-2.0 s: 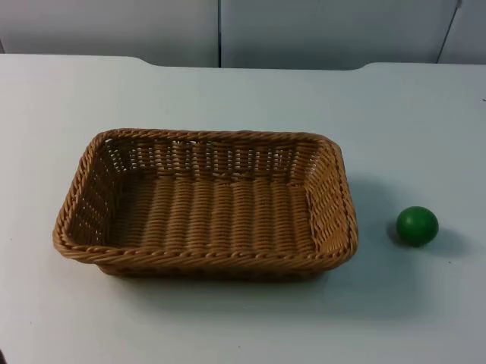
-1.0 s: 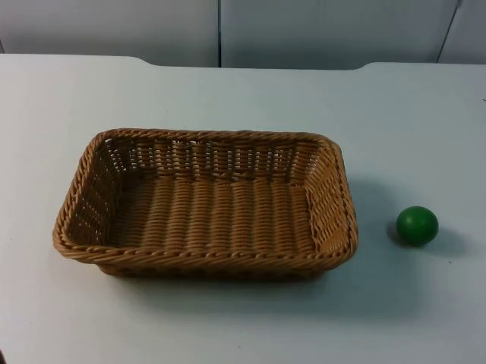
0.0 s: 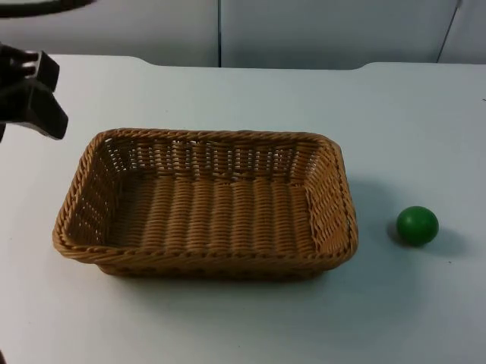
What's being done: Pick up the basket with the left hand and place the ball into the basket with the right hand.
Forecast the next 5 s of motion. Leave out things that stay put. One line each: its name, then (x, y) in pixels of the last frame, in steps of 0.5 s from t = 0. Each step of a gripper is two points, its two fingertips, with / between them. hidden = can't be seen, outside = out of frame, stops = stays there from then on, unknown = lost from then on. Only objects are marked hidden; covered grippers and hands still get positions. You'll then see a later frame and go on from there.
brown wicker basket: (207, 203) (207, 203) (207, 203) (205, 206) (202, 210) (211, 196) (183, 167) (194, 146) stops
robot's left gripper: (11, 129)/(63, 127) (38, 178)/(85, 176) (59, 199)/(103, 196) (77, 196)/(114, 192) (90, 188)/(100, 187) (101, 162)/(111, 159) (58, 148)/(67, 143) (66, 140)/(74, 133) stops

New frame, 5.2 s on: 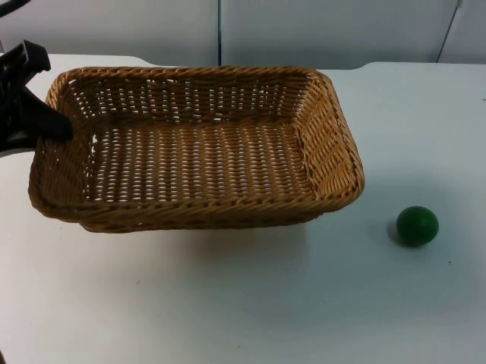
brown wicker basket: (193, 149) (193, 149) (193, 149) (195, 149) (199, 148) (199, 148) (199, 148) (199, 148) (198, 148) (214, 143) (240, 135)
green ball: (417, 226) (417, 226) (417, 226) (417, 226) (417, 226) (417, 226) (417, 226) (428, 146) (376, 26) (246, 56) (210, 101)
robot's left gripper: (65, 142)/(73, 135) (65, 142)/(73, 135) (65, 142)/(73, 135) (70, 141)/(78, 134) (70, 141)/(78, 134) (70, 141)/(78, 134) (70, 141)/(78, 134) (69, 141)/(77, 134) (69, 141)/(76, 135) (74, 140)/(81, 133) (97, 133)/(104, 125)
robot's right gripper: outside outside outside outside outside (422, 179)/(467, 169) (392, 224)/(433, 214) (399, 212)/(428, 204) outside (208, 90)/(233, 82) (188, 119)/(211, 105)

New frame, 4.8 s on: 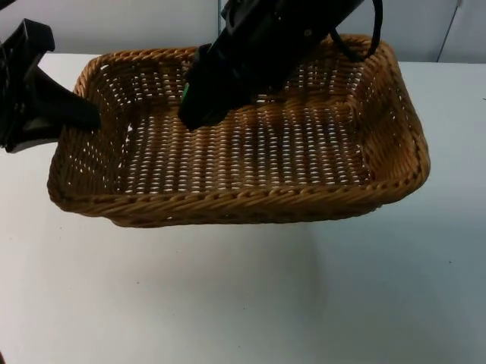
brown wicker basket: (238, 133) (241, 139) (238, 144) (235, 150) (223, 163) (207, 180) (191, 197) (188, 205) stops
green ball: (206, 102) (216, 99) (211, 134) (207, 169) (224, 192) (255, 207) (285, 222) (281, 194) (276, 179) stops
robot's left gripper: (94, 133)/(101, 125) (97, 136)/(104, 129) (97, 140)/(104, 133) (95, 143)/(102, 135) (93, 147)/(100, 140) (63, 145)/(72, 139) (73, 180)/(81, 175) (63, 195)/(98, 174) (11, 155)/(42, 139) outside outside
robot's right gripper: (183, 121)/(208, 109) (196, 120)/(219, 105) (194, 115)/(221, 102) (184, 66)/(214, 54) outside outside outside outside outside outside outside

